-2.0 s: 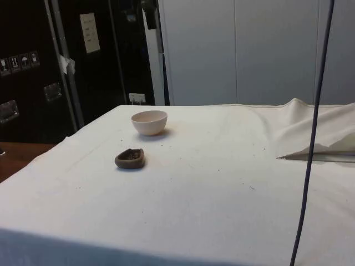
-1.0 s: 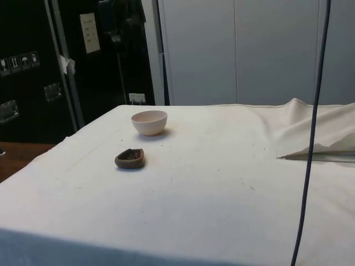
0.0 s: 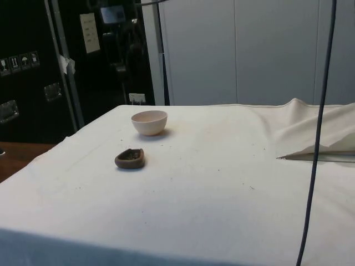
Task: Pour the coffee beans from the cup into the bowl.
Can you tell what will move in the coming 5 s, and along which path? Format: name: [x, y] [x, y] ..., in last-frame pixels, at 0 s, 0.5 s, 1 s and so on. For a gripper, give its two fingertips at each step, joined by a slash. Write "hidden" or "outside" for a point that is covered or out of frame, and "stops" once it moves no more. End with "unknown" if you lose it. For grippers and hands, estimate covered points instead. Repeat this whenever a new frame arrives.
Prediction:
black robot gripper: [123, 81]/[138, 66] [116, 92]/[132, 78] [116, 102]/[132, 87] [115, 118]/[131, 103] [114, 134]/[129, 118] [114, 146]/[130, 129] [115, 156]/[130, 139] [116, 167]/[131, 149] [117, 171]/[131, 152] [117, 173]/[131, 153] [118, 175]/[130, 155]

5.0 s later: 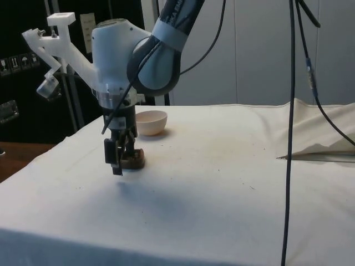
small brown cup: [130, 159] [129, 160] [129, 161] [127, 158] [124, 147] [121, 132] [121, 117] [125, 107] [126, 100] [131, 97] [135, 93]
black robot gripper: [118, 175]/[130, 155] [121, 171]/[129, 157] [124, 169]/[128, 158] [123, 166]/[126, 155] [119, 156]/[123, 145] [117, 140]/[122, 131] [116, 124]/[122, 116] [119, 112]/[125, 106] [120, 105]/[127, 100] [126, 100]/[133, 96] [129, 95]/[136, 92]

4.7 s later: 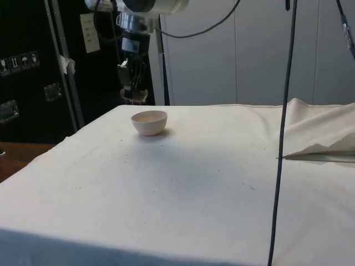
small brown cup: [134, 95] [135, 92] [137, 88] [139, 85] [141, 84] [141, 84] [141, 86] stops
black robot gripper: [128, 98]/[135, 94] [130, 93]/[137, 91] [131, 88]/[139, 87] [134, 84]/[141, 84] [136, 82]/[143, 84] [136, 81]/[143, 84] [135, 82]/[142, 85] [134, 82]/[141, 86] [133, 82]/[140, 86] [133, 80]/[141, 85] [135, 78]/[142, 84]

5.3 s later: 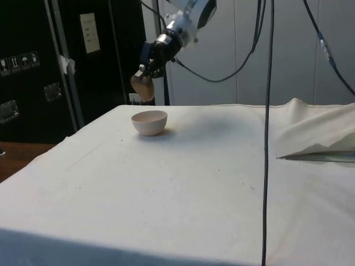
small brown cup: [143, 88] [143, 84] [140, 80] [139, 77] [139, 74] [138, 71] [139, 68] [140, 68] [140, 69] [139, 75] [139, 83]
black robot gripper: [137, 76]/[144, 83] [137, 73]/[144, 80] [134, 68]/[140, 76] [134, 64]/[140, 73] [134, 60]/[139, 70] [135, 56]/[140, 66] [136, 52]/[140, 63] [136, 52]/[140, 63] [136, 54]/[140, 65] [136, 60]/[140, 71] [135, 70]/[140, 80]

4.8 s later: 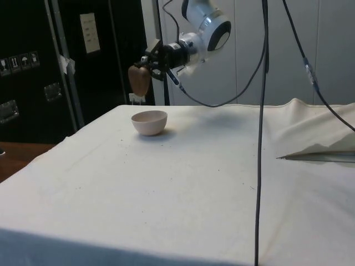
small brown cup: [139, 80] [139, 89] [138, 96] [138, 99] [138, 102] [138, 105] [140, 111] [140, 116] [140, 121] [139, 125] [138, 127]
black robot gripper: [135, 66]/[140, 76] [134, 75]/[140, 85] [133, 84]/[139, 93] [133, 88]/[139, 96] [133, 92]/[139, 99] [133, 96]/[139, 102] [134, 103]/[141, 109] [135, 110]/[142, 114] [135, 116]/[141, 118] [135, 121]/[140, 122] [135, 125]/[139, 125]

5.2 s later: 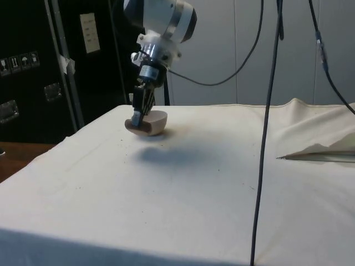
small brown cup: [138, 127] [138, 129] [139, 132] [141, 136] [143, 138] [146, 140] [149, 141] [149, 149] stops
black robot gripper: [135, 125]/[139, 125] [136, 130]/[140, 127] [138, 135]/[140, 131] [139, 138]/[142, 135] [141, 141]/[144, 137] [144, 144]/[146, 139] [147, 147]/[149, 141] [147, 150]/[149, 144] [146, 150]/[150, 140] [142, 138]/[146, 127] [139, 126]/[143, 115]

